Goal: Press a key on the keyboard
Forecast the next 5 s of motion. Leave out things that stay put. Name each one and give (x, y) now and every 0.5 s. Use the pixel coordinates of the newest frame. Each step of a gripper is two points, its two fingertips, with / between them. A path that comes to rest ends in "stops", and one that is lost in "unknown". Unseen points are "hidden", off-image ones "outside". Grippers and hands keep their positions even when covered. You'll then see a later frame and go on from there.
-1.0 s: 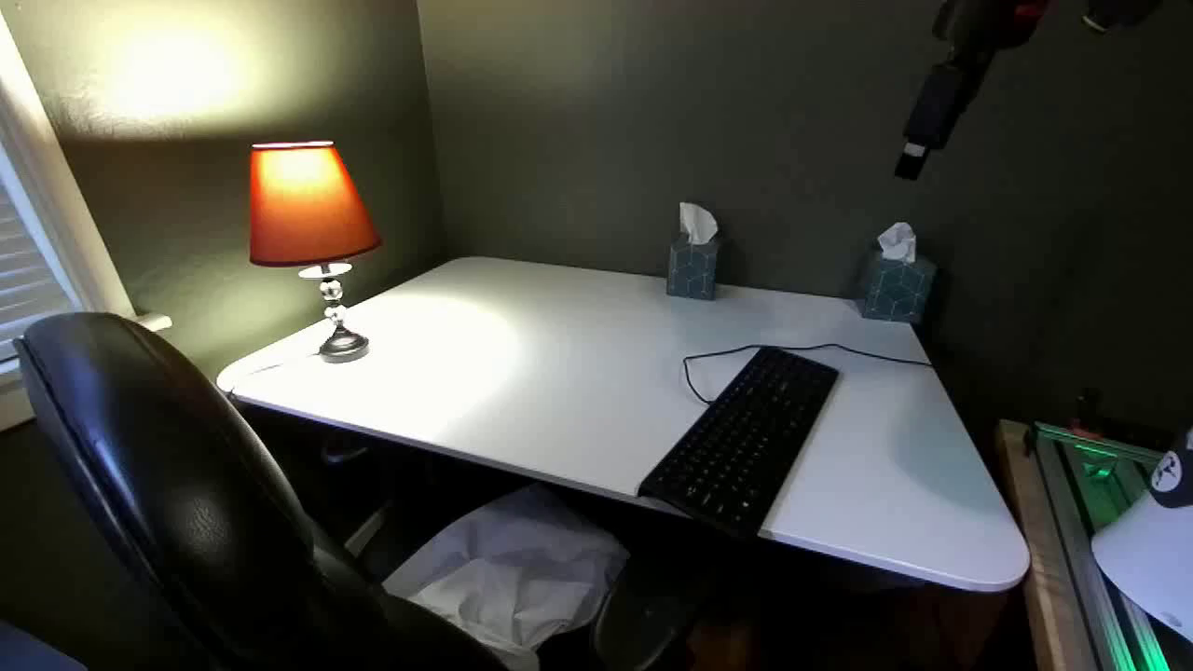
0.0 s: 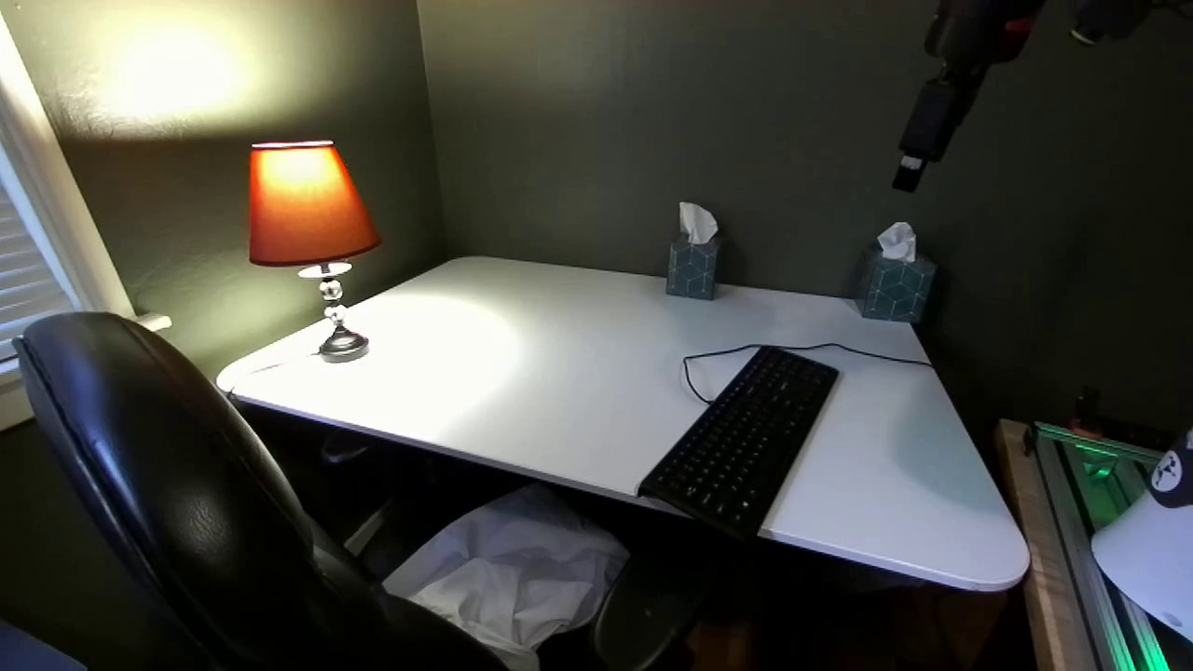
gripper: (925, 163)/(901, 191) (875, 217)/(851, 241) (838, 271)/(816, 293) (824, 298)/(804, 320) (820, 319)/(800, 340) (819, 339)/(806, 352) (815, 344)/(808, 351) (800, 353)/(800, 353) (790, 359)/(789, 359) (785, 363)/(785, 363) (784, 367)/(784, 367)

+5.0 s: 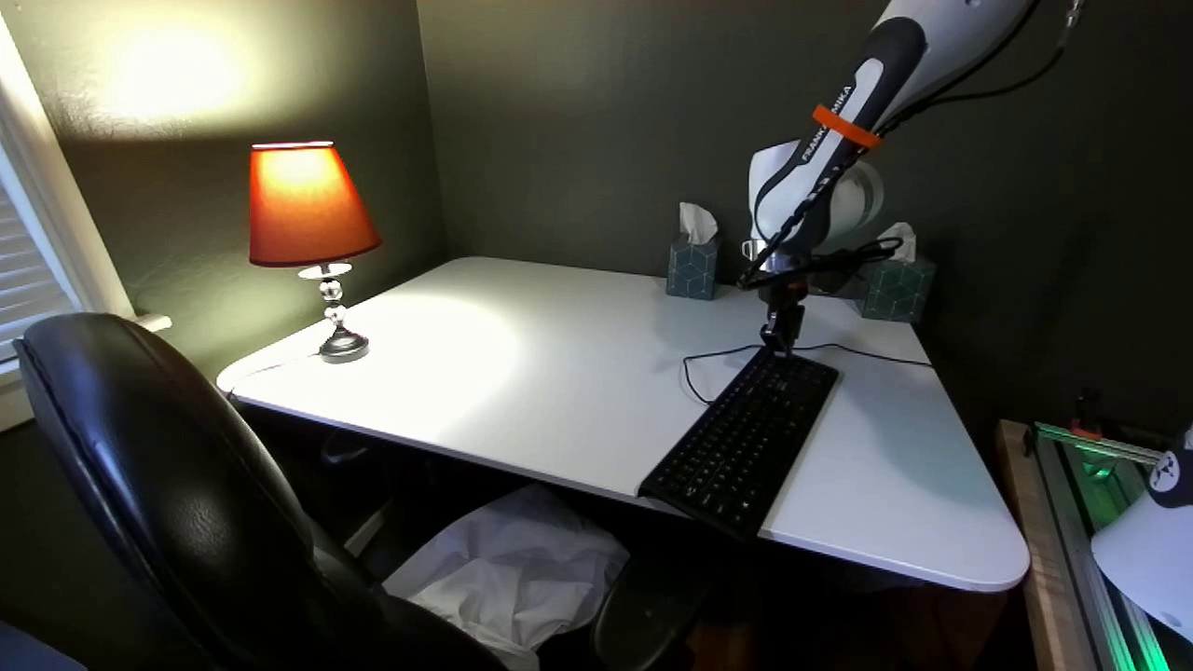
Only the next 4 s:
gripper: (784, 367)/(784, 367) (782, 369)/(782, 369) (782, 370)/(782, 370) (782, 370)/(782, 370) (781, 363)/(781, 363) (785, 345)/(777, 354) (798, 324)/(778, 343) (808, 317)/(786, 336) (822, 309)/(798, 327)

